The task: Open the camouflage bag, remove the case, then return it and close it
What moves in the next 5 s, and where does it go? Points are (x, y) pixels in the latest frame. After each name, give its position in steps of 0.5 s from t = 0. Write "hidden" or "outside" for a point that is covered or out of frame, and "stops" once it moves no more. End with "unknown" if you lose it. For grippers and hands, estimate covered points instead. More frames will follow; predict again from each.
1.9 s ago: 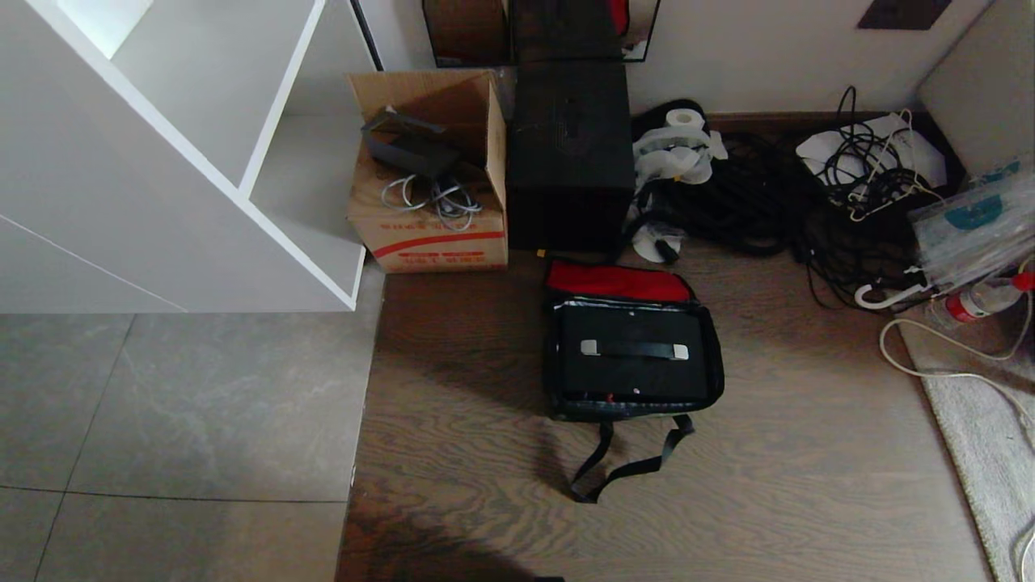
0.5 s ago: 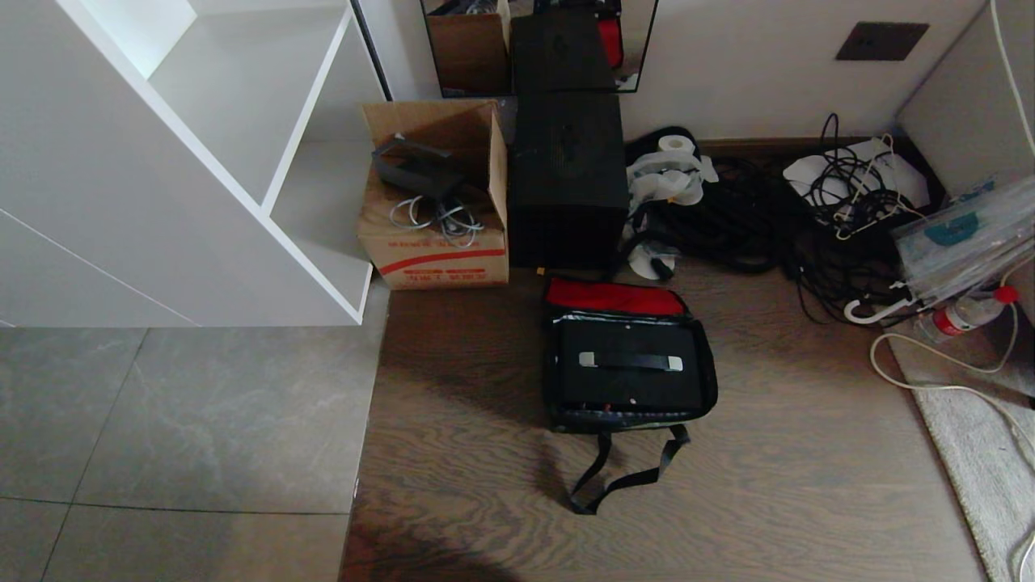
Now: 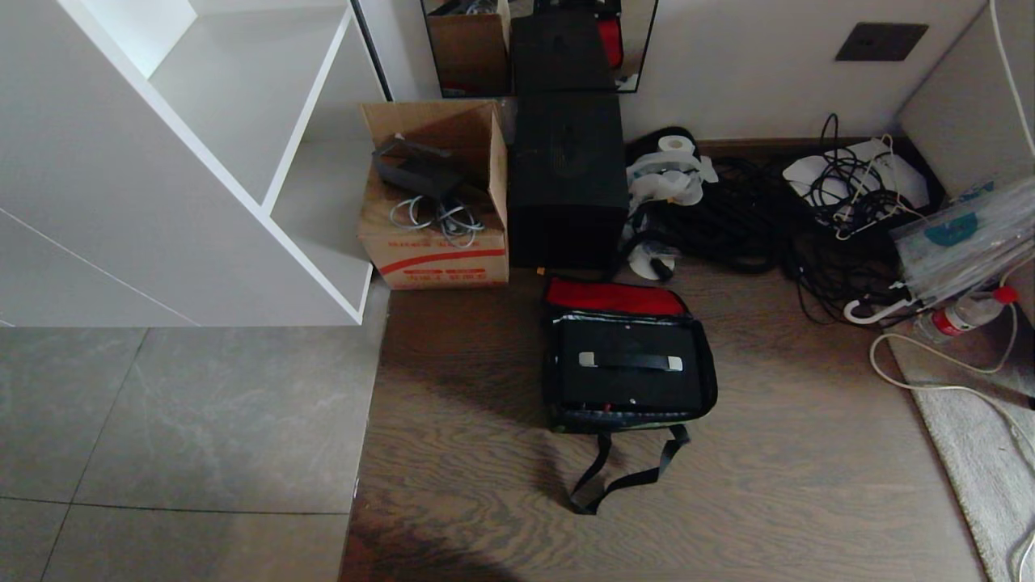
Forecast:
robot's right gripper: outside (833, 326) (715, 376) (716, 362) (667, 337) (640, 328) (635, 349) (629, 351) (638, 345) (655, 329) (654, 324)

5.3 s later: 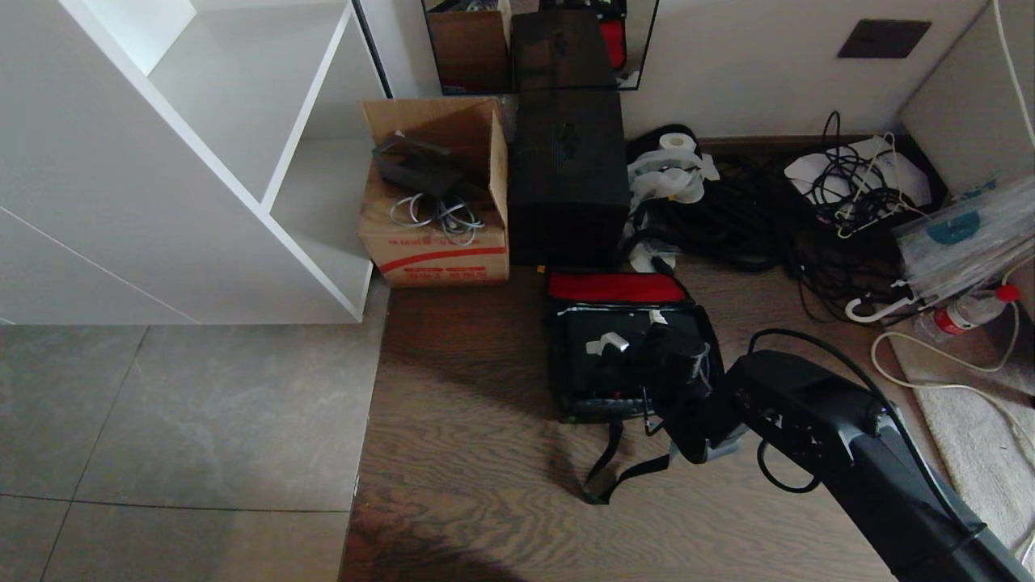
camouflage bag with red-lined lid: (632, 349) (623, 352) (605, 377) (613, 386) (613, 385) (613, 385) (617, 378) (620, 373) (623, 369) (625, 360) (622, 351)
black case with handle: (634, 359) (622, 363) (606, 390) (615, 399) (615, 398) (615, 397) (619, 388) (622, 382) (624, 378) (624, 367) (625, 351)
robot's right gripper: (649, 326) (632, 335) (618, 365) (630, 373) (630, 369) (630, 361) (637, 340) (636, 341) (636, 341) (631, 326) (630, 312)

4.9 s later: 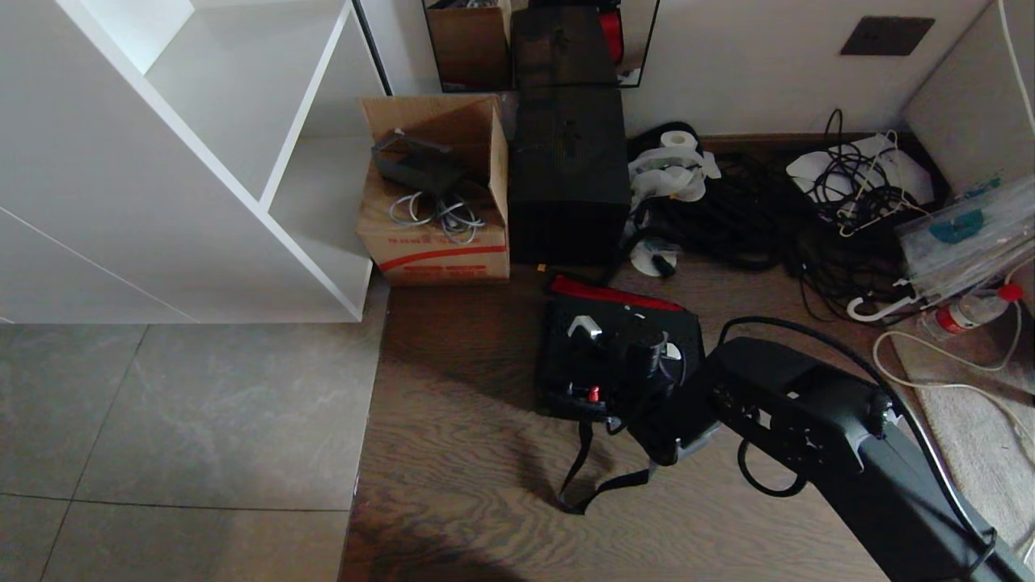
black case with handle: (621, 357) (635, 334) (649, 310) (667, 287) (755, 281) (828, 299) (850, 334) (828, 365) (810, 383) (806, 395) (805, 396)
robot's right gripper: (631, 316) (635, 284) (655, 253) (706, 229) (806, 218) (912, 232) (924, 285) (888, 324) (858, 351) (846, 369) (817, 387)

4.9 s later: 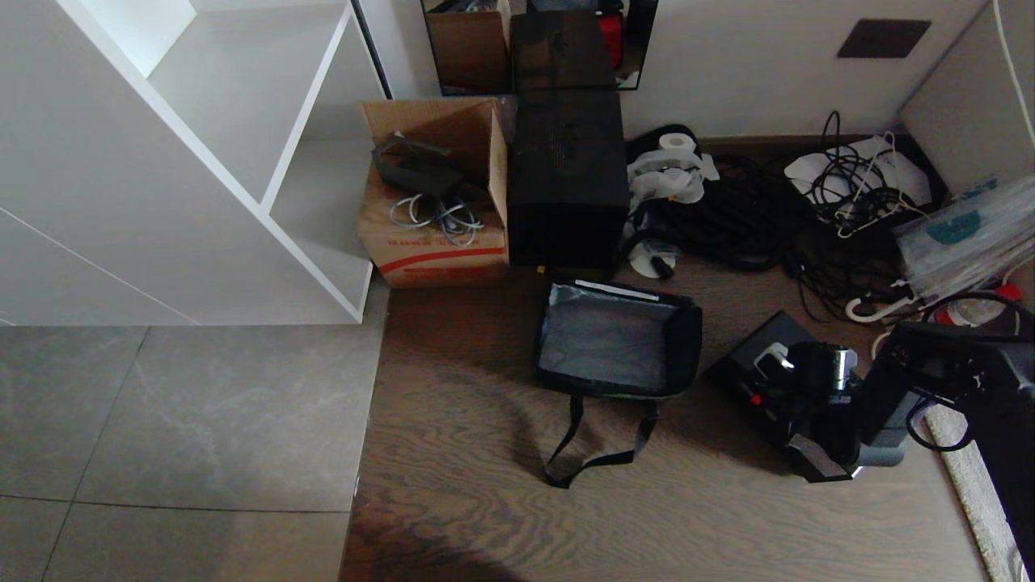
robot's right gripper: (824, 386) (834, 368) (930, 380) outside outside outside outside outside outside outside (857, 357)

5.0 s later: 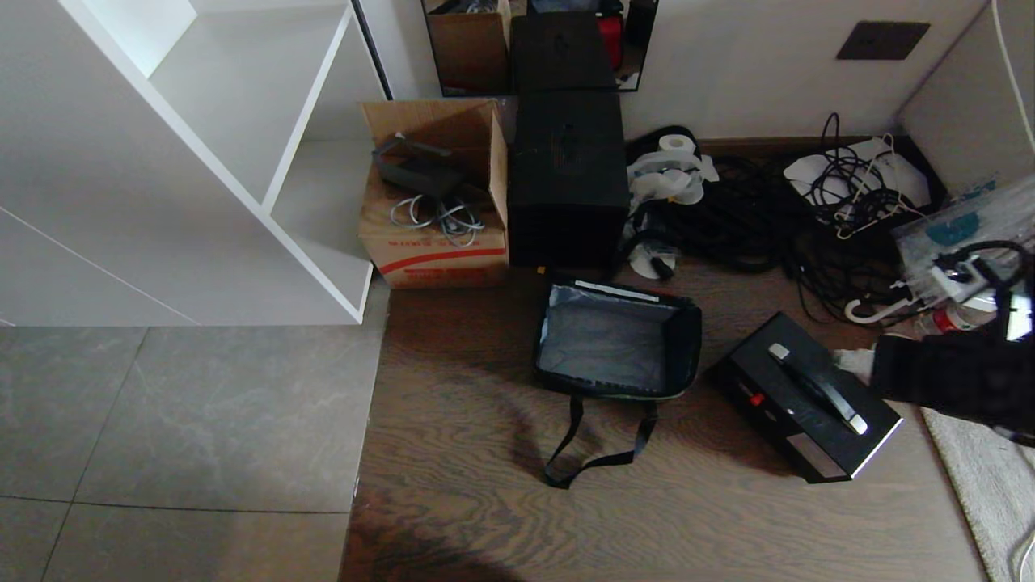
camouflage bag with red-lined lid: (618, 338) (618, 338) (618, 338) (618, 338) (618, 338) (612, 342) (593, 363) (587, 380) stops
robot's right gripper: (857, 357) (745, 355) (700, 358) (686, 376) (677, 380) (672, 384) (650, 413) (645, 424) (659, 404) (681, 369) (672, 375)

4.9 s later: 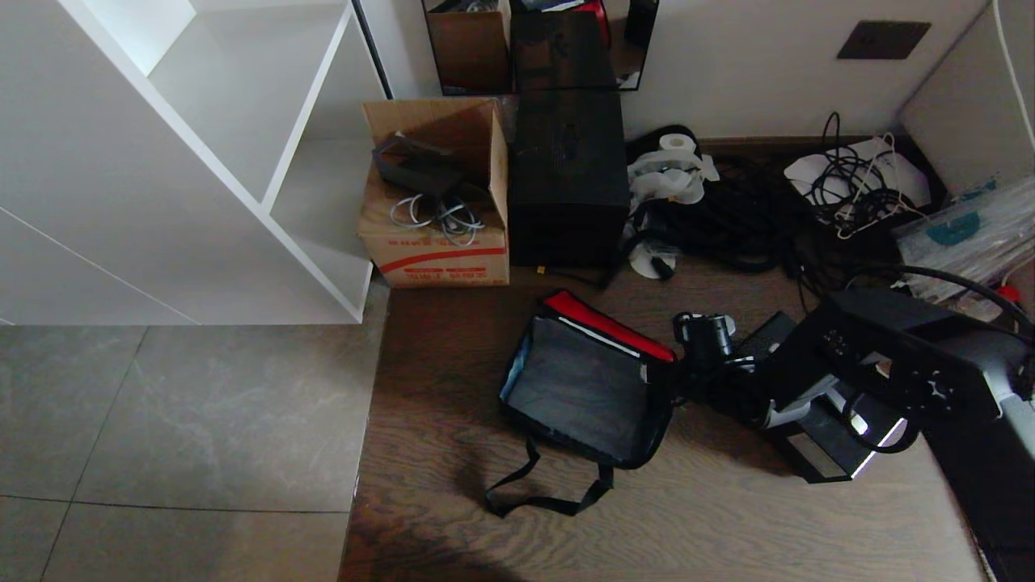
camouflage bag with red-lined lid: (587, 383) (587, 383) (590, 384) (598, 391) (609, 408) (611, 419) (611, 419) (611, 419) (611, 419) (618, 417) (638, 411)
robot's right gripper: (673, 374) (678, 376) (678, 378) (691, 400) (702, 432) (698, 432) (670, 390) (668, 391) (666, 392) (666, 394) (685, 393)

